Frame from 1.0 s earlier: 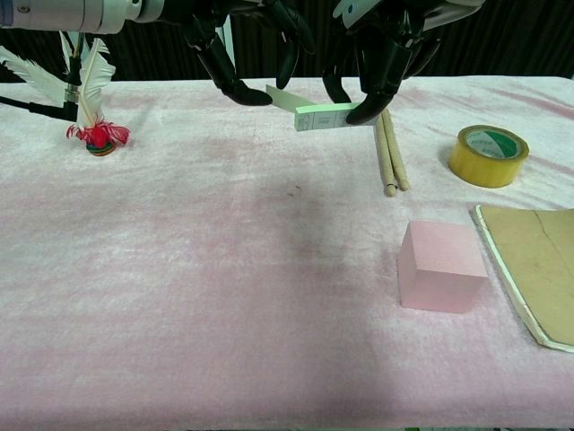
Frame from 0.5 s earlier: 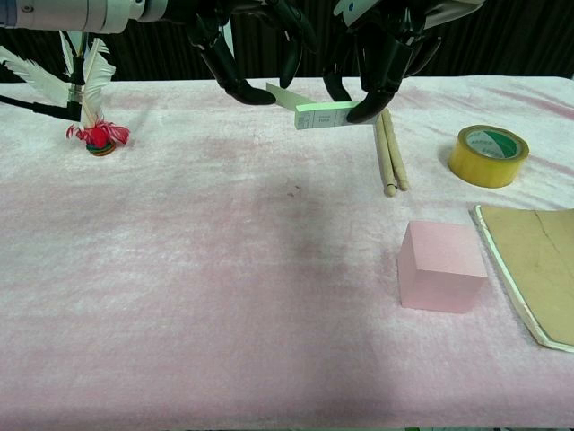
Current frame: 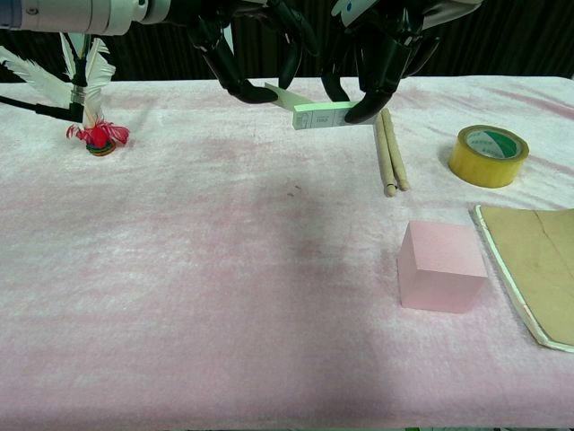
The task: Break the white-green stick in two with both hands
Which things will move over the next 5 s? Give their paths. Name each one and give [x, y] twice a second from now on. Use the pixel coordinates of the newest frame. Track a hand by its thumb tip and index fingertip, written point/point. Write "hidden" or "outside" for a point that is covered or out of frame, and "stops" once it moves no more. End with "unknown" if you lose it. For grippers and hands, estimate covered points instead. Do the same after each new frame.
white-green sticky note pad: [335, 115] [336, 115] [339, 113] [358, 108] [403, 101] [361, 157] [331, 182] [346, 206] [352, 225] stops
light green paper strip: [289, 99] [291, 99] [291, 98] [268, 94] [207, 94] [187, 159] [202, 198] [193, 236] stops
left robot hand: [276, 96]/[283, 86] [281, 99]/[284, 90] [281, 97]/[282, 89] [256, 90]/[257, 83] [195, 91]/[196, 84] [174, 155]/[175, 148] [191, 195]/[192, 189] [178, 232]/[218, 187] [186, 198]/[232, 117] [176, 101]/[209, 5] outside
right robot hand: [347, 119]/[344, 103] [350, 119]/[347, 103] [353, 119]/[350, 102] [370, 113]/[367, 97] [414, 105]/[412, 91] [374, 162]/[372, 148] [341, 187]/[342, 174] [355, 210]/[355, 198] [384, 211]/[350, 156] [493, 95]/[483, 9] outside

